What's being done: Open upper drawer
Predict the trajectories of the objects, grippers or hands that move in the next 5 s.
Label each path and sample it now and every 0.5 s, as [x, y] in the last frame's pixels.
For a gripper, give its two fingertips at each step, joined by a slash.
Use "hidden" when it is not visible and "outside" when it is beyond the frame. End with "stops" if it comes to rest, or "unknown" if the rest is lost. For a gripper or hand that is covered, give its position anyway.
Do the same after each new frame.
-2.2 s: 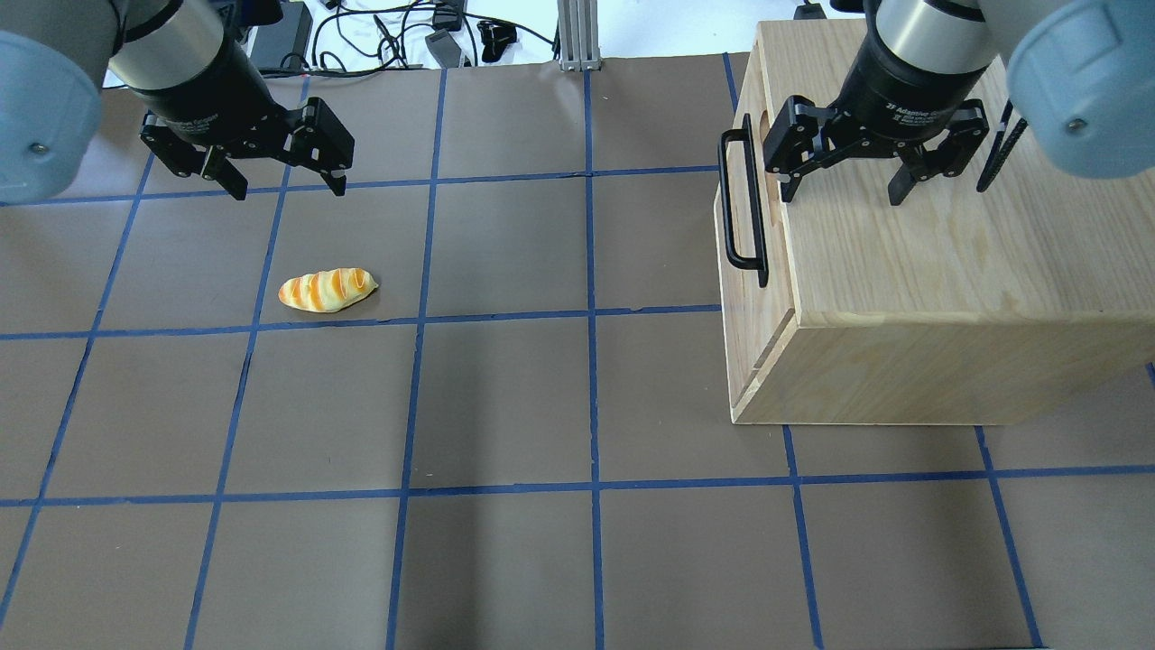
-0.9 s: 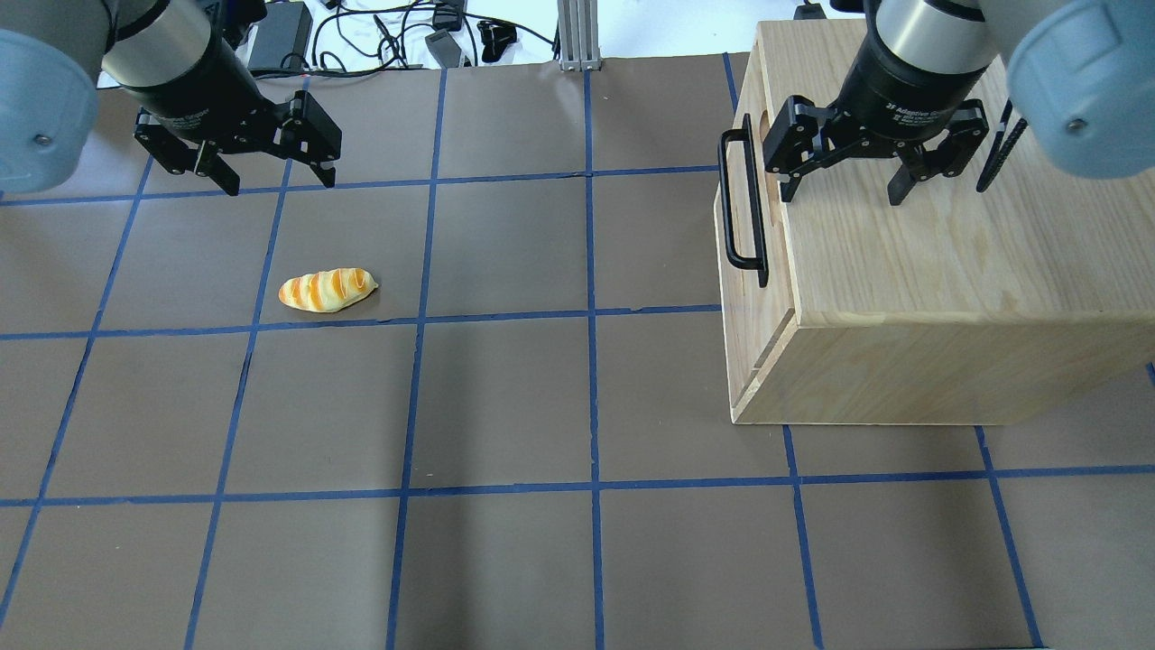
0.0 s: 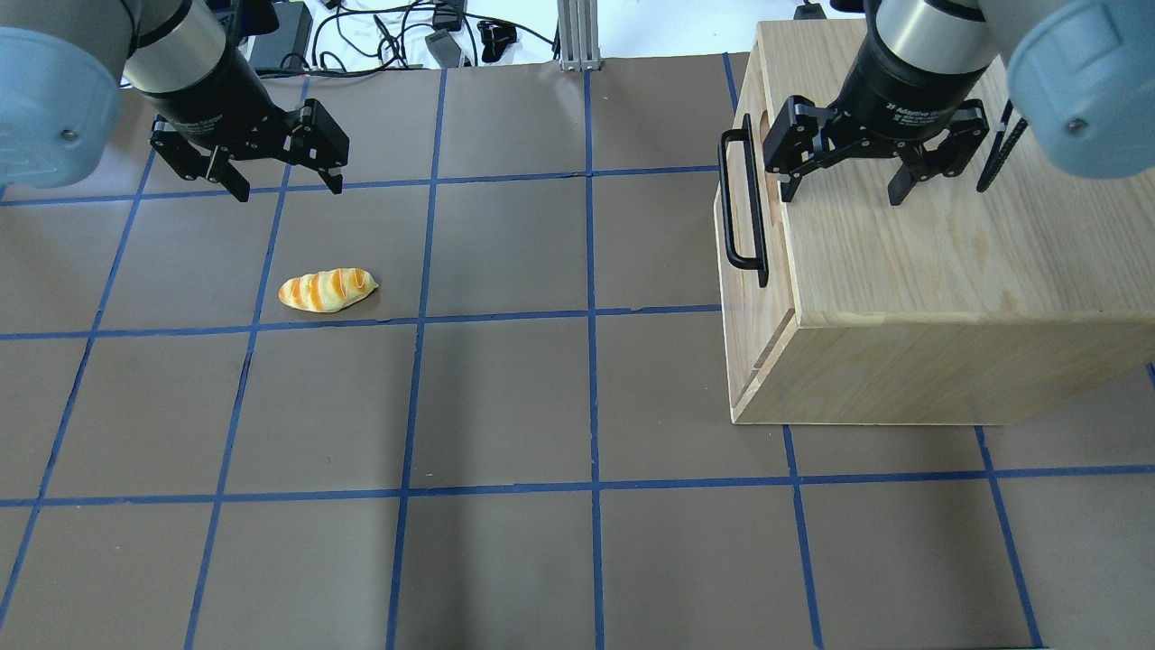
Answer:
robot's left gripper: [250, 195]/[336, 187] [250, 193]/[336, 185] [254, 183]/[342, 176] [343, 166]/[428, 154] [480, 172]/[560, 152] [577, 179]/[654, 152] [631, 199]/[707, 169] [652, 214]/[728, 184] [662, 222]/[738, 193] [661, 228]/[736, 200] [652, 230]/[727, 204]

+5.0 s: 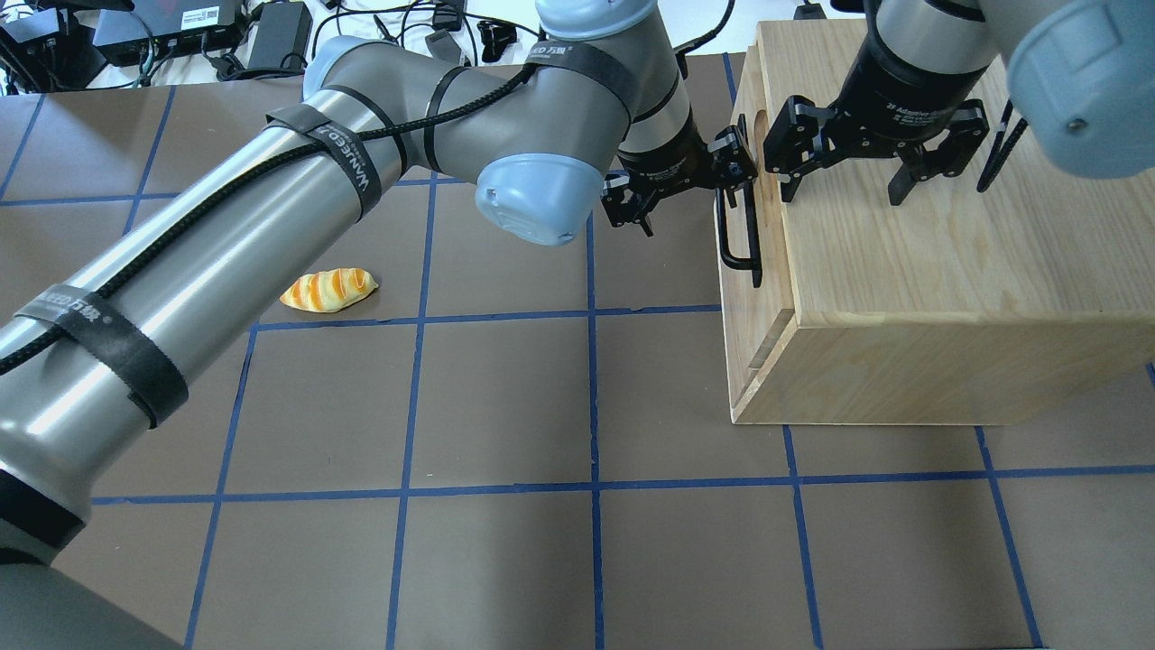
wooden upper drawer with black handle: [893, 202] [888, 203] [873, 204] [849, 204] [823, 204] [796, 204] [777, 204] [759, 204] [751, 204] [742, 204] [742, 204]
robot's left gripper: [652, 230]/[726, 204] [642, 232]/[717, 208] [631, 231]/[707, 206] [610, 226]/[685, 202] [586, 220]/[661, 196] [552, 214]/[626, 190] [533, 210]/[607, 187] [518, 206]/[592, 183] [504, 206]/[578, 183] [499, 207]/[574, 181] [480, 181]/[560, 152]

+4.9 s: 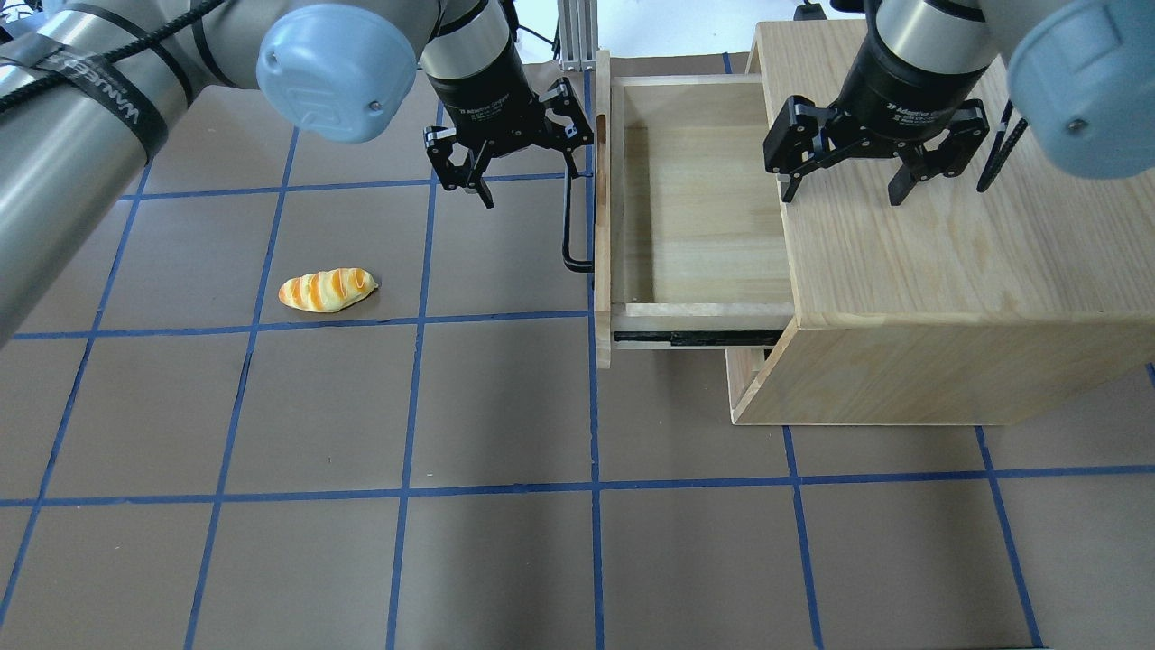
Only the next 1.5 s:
robot's left gripper: [488, 191]/[567, 163] [412, 150]/[500, 129] [302, 152]/[392, 143] [208, 160]/[301, 154]

